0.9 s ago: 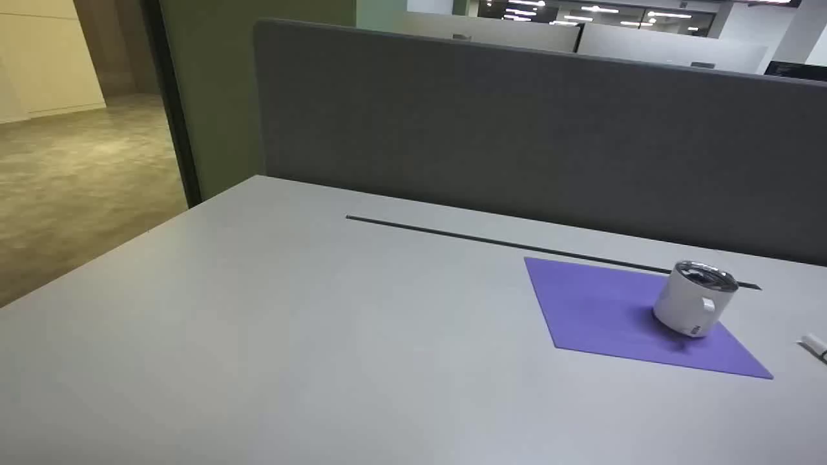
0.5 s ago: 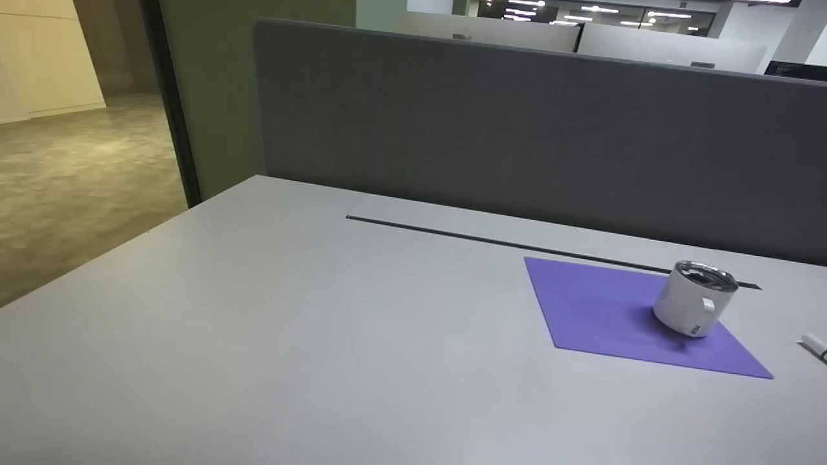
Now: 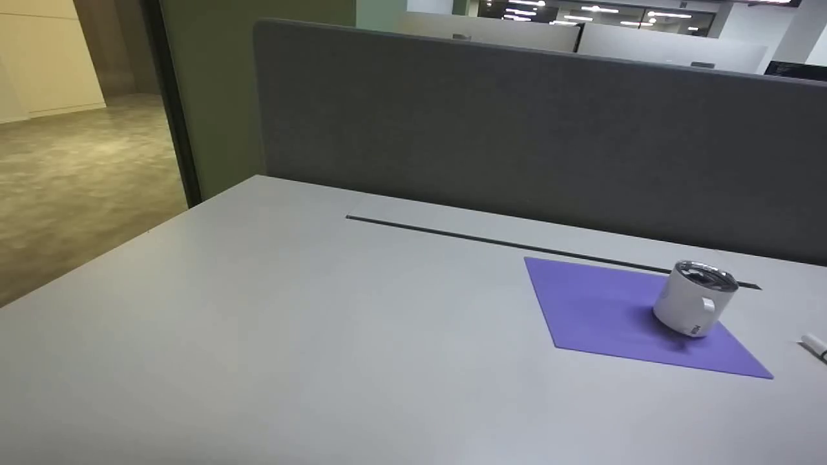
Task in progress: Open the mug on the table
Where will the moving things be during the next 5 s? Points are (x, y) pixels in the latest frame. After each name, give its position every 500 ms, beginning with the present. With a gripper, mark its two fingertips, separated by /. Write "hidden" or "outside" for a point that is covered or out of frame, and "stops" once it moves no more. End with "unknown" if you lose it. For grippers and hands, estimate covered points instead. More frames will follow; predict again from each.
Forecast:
black robot gripper: outside (727, 95)/(782, 95) (735, 178)/(749, 180) (755, 195)/(766, 197) (753, 204)/(763, 206) (751, 240)/(759, 243) (718, 261)/(724, 263) (699, 274)/(705, 276) (696, 277)/(702, 279) (696, 278)/(703, 279) (702, 273)/(708, 274)

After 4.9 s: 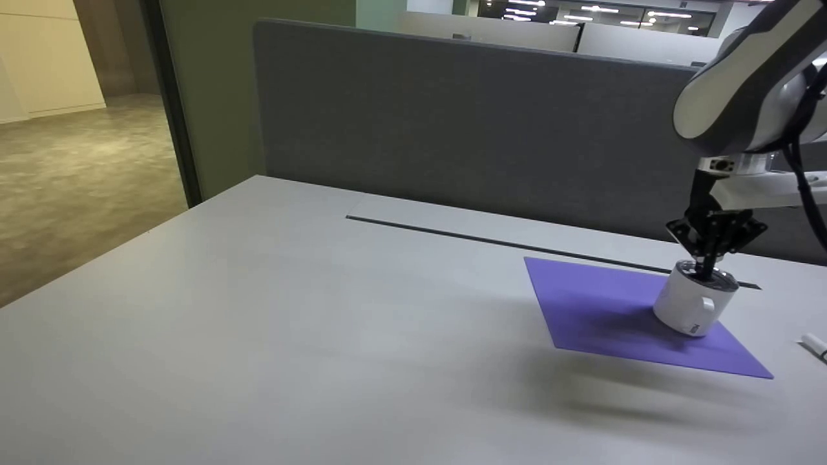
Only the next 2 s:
black robot gripper: (702, 278)/(708, 279) (703, 242)/(711, 244) (710, 208)/(724, 211) (741, 186)/(794, 190) (738, 189)/(818, 192)

